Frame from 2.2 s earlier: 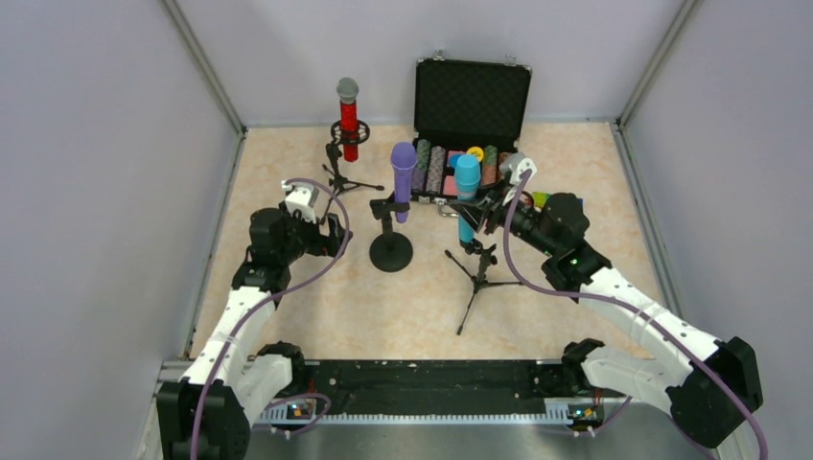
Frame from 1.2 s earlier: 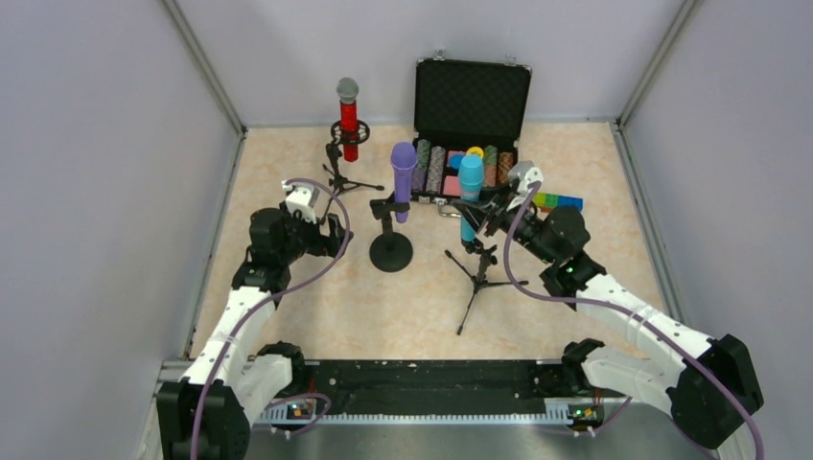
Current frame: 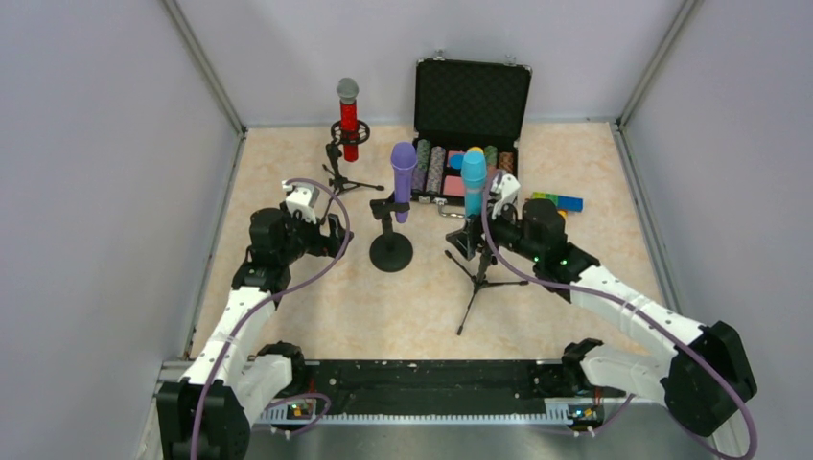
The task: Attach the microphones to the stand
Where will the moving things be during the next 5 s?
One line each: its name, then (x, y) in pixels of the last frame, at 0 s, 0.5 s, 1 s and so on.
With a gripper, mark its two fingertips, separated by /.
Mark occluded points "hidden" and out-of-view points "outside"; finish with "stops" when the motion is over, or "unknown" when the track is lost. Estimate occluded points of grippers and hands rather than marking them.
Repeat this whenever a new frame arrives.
blue microphone: (474, 192) (474, 192) (474, 192) (475, 190) (474, 185) (469, 179) (465, 172) (466, 163) (469, 154) stops
robot's left gripper: (321, 224)/(352, 233) (321, 224)/(352, 233) (322, 224)/(352, 233) (322, 224)/(352, 233) (320, 221)/(351, 232) (329, 215)/(358, 235) (403, 241)/(415, 278) (463, 257)/(475, 284) (482, 252)/(489, 264) (489, 255)/(491, 260) (490, 255)/(492, 260)
robot's right gripper: (448, 234)/(472, 217) (459, 233)/(488, 215) (473, 247)/(502, 234) (472, 252)/(486, 245) (473, 250)/(482, 245) (473, 244)/(482, 238) (472, 235)/(481, 228) (472, 227)/(481, 220) (473, 219)/(482, 212) stops

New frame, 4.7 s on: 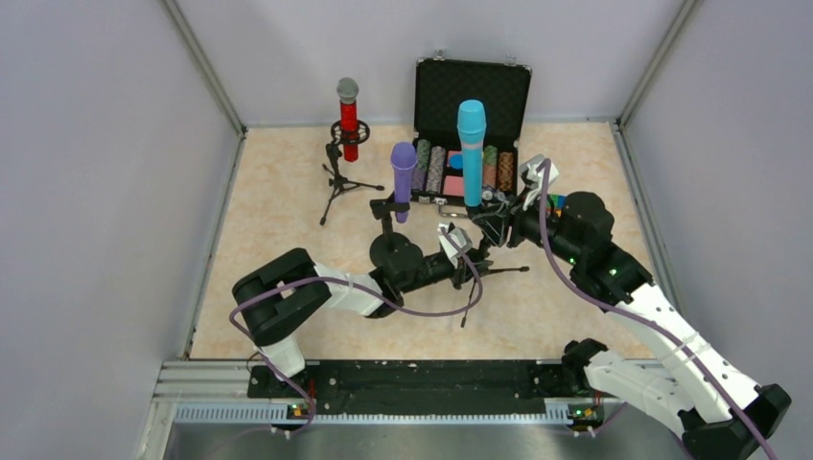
blue microphone: (471, 151) (473, 150) (474, 150) (473, 144) (472, 131) stops
robot's left gripper: (490, 255)/(492, 259) (490, 255)/(492, 259) (488, 259)/(490, 263) (482, 261)/(488, 271) (474, 250)/(491, 282) (457, 239)/(476, 275) (427, 238)/(449, 274) (412, 238)/(437, 271) (407, 239)/(434, 270) (403, 237)/(431, 267) (398, 240)/(428, 265)
robot's right gripper: (475, 215)/(485, 208) (476, 214)/(486, 208) (477, 214)/(486, 207) (476, 209)/(486, 202) (477, 198)/(487, 190) (477, 200)/(487, 193) (477, 193)/(487, 186) (473, 188)/(483, 182) (470, 187)/(487, 177) (464, 191)/(494, 173) (469, 198)/(501, 176)

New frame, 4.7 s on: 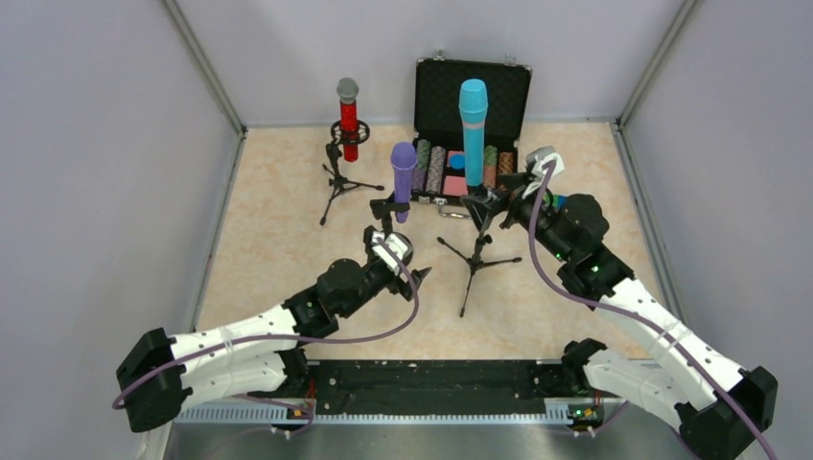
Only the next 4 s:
robot's left gripper: (401, 238)/(430, 266) (395, 228)/(427, 252) (346, 188)/(383, 205) (316, 181)/(352, 186) (282, 224)/(317, 219) (283, 224)/(317, 223) (278, 223)/(314, 223) (291, 219)/(326, 224) (281, 221)/(316, 217)
robot's right gripper: (463, 195)/(496, 175) (476, 188)/(510, 164) (484, 171)/(519, 150) (526, 156)/(559, 151) (555, 215)/(589, 224) (559, 230)/(594, 237) (553, 224)/(588, 228) stops

